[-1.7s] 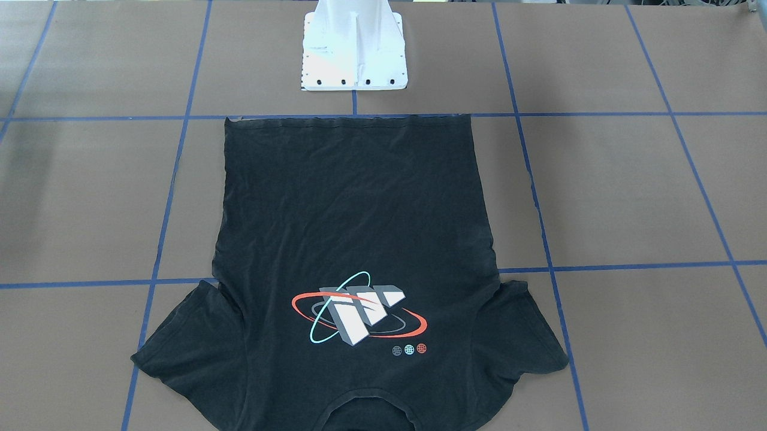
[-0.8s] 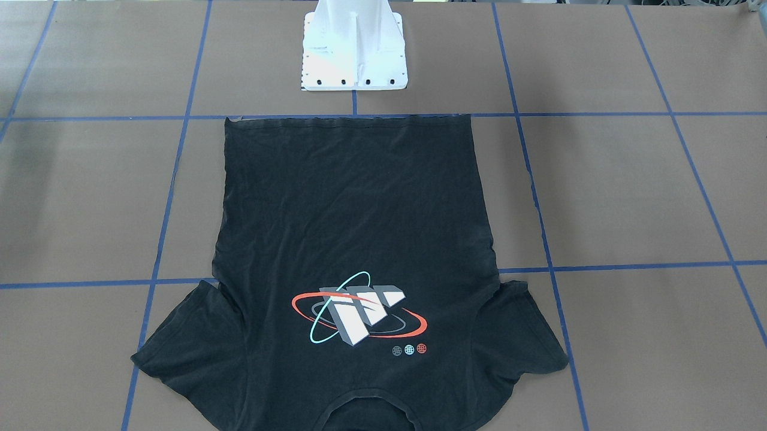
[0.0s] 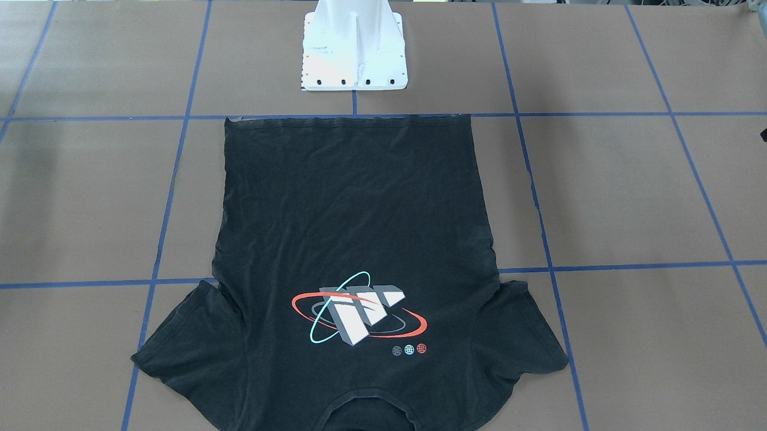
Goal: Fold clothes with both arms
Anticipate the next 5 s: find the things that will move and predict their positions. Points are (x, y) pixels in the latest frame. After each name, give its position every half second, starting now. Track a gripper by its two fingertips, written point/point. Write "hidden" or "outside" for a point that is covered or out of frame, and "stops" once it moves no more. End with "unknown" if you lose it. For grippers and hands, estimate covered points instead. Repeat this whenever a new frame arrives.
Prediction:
robot's left gripper: outside/(764, 139) outside/(764, 140) outside/(761, 141) outside/(756, 140) outside/(756, 140) outside/(756, 140) outside/(756, 140) outside/(756, 140) outside/(756, 140) outside/(757, 141) outside/(758, 166)
robot's right gripper: outside outside (64, 303)/(11, 317) (126, 352)/(82, 357) (150, 356)/(108, 363) (150, 358)/(123, 363) (146, 358)/(146, 358) (209, 344)/(208, 344) (268, 337)/(268, 337) (281, 341)/(280, 341) (297, 331)/(268, 332)

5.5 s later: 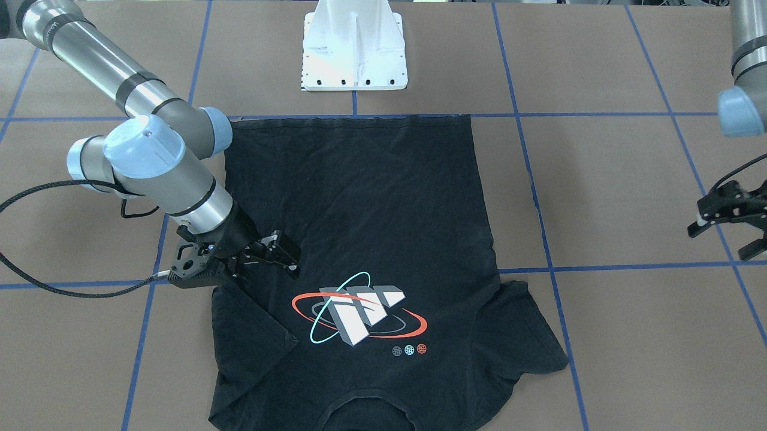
robot's left gripper: (739, 255)/(691, 234) (660, 312)/(616, 294) (593, 333)/(562, 324) (583, 357)/(559, 352) (571, 360)/(554, 356) (569, 360)/(554, 357) (566, 360)/(558, 358) (575, 348)/(575, 348) (570, 321)/(569, 321) (512, 312)/(511, 312) (450, 329)/(450, 329)
robot's right gripper: (294, 277)/(251, 281) (258, 214)/(219, 222) (245, 204)/(207, 212) (242, 206)/(204, 213) (240, 208)/(202, 216) stops

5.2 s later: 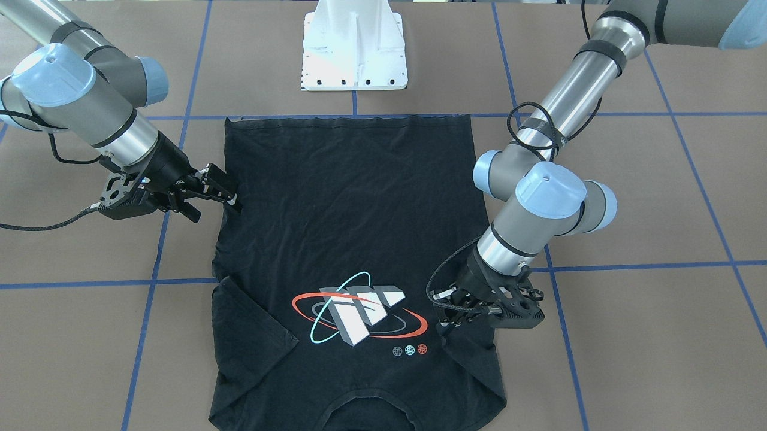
black printed T-shirt: (356, 283) (356, 283) (356, 283) (356, 283) (356, 283) (355, 282) (352, 280) (348, 277) (344, 273) stops
robot's left gripper: (441, 332)/(441, 332) (451, 319)/(429, 317) (474, 257)/(444, 249) (490, 226)/(460, 217) (492, 221)/(462, 212) (495, 219)/(465, 210) (497, 215)/(467, 208) (497, 161)/(472, 159) (489, 121)/(467, 124) (473, 104)/(453, 111) (467, 103)/(448, 110)
robot's right gripper: (238, 212)/(200, 218) (248, 216)/(211, 218) (256, 198)/(221, 191) (236, 158)/(207, 146) (241, 132)/(215, 121) (236, 128)/(220, 122) (226, 123)/(226, 123) (217, 109)/(217, 109) (219, 99)/(219, 98) stops

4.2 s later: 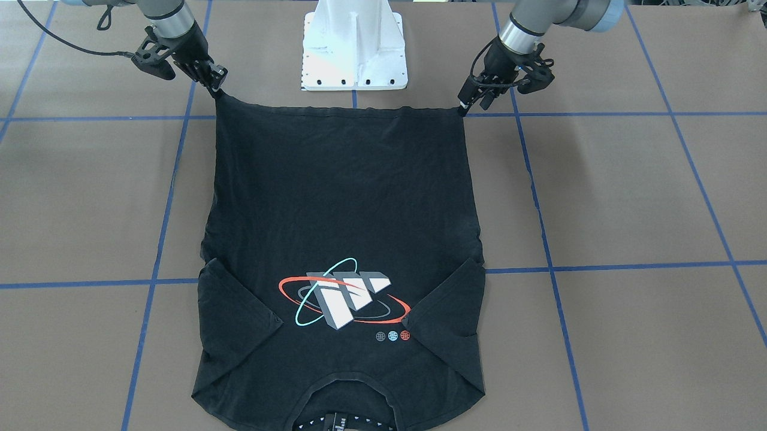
black printed T-shirt: (342, 272) (342, 272) (342, 272) (342, 269) (342, 267) (342, 263) (344, 253) (346, 243) (347, 251) (348, 268) (349, 286)
robot's left gripper: (482, 111)/(461, 117) (468, 102)/(448, 109) (468, 104)/(450, 112) (464, 108)/(454, 112) (458, 107)/(458, 107) (466, 86)/(466, 86) (465, 59)/(465, 59) (456, 56)/(456, 57) (462, 92)/(462, 92) (489, 163)/(489, 163) (518, 223)/(518, 223)
robot's right gripper: (219, 98)/(219, 98) (219, 97)/(219, 97) (219, 97)/(219, 97) (219, 98)/(219, 97) (217, 98)/(217, 98) (217, 90)/(217, 90) (217, 78)/(216, 78) (214, 78)/(213, 78) (207, 111)/(207, 110) (205, 163)/(205, 162) (181, 213)/(181, 212)

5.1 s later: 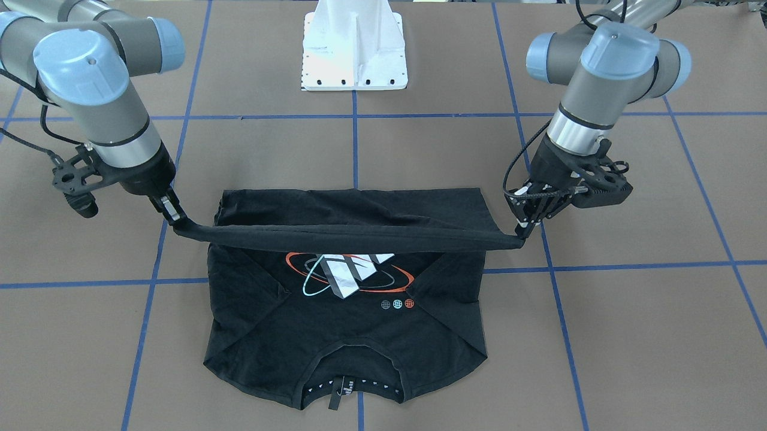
robot's left gripper: (521, 232)/(520, 232) (524, 276)/(524, 276) (518, 302)/(518, 302) (520, 311)/(520, 311) (523, 317)/(522, 318) (532, 323)/(522, 325) (533, 321)/(516, 325) (531, 317)/(514, 321) stops
robot's right gripper: (179, 221)/(179, 220) (184, 267)/(184, 266) (188, 306)/(187, 305) (187, 318)/(187, 317) (189, 333)/(189, 333) (195, 345)/(187, 335) (214, 350)/(190, 320) (230, 269)/(206, 241) (235, 221)/(212, 200) (236, 217)/(215, 199) (235, 215)/(220, 203)

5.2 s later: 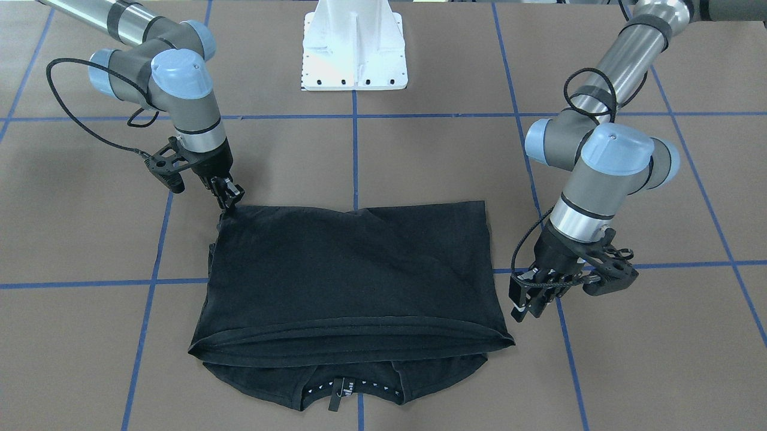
black printed T-shirt: (351, 298) (351, 298) (351, 298) (351, 298) (351, 298) (351, 298) (351, 298) (342, 288) (331, 274) (321, 249) (312, 212)
robot's left gripper: (533, 315)/(516, 319) (534, 314)/(518, 318) (535, 314)/(519, 318) (536, 314)/(519, 318) (535, 313)/(519, 318) (537, 311)/(520, 316) (537, 309)/(521, 313) (537, 309)/(520, 313) (526, 296)/(511, 299) (503, 265)/(488, 267) (492, 243)/(478, 245)
robot's right gripper: (231, 213)/(223, 206) (227, 207)/(227, 207) (220, 200)/(220, 200) (226, 209)/(224, 206) (233, 218)/(216, 203) (232, 218)/(218, 206) (227, 214)/(224, 212) (222, 207)/(222, 207) (208, 172)/(208, 172) (240, 105)/(240, 105) (261, 48)/(261, 48)

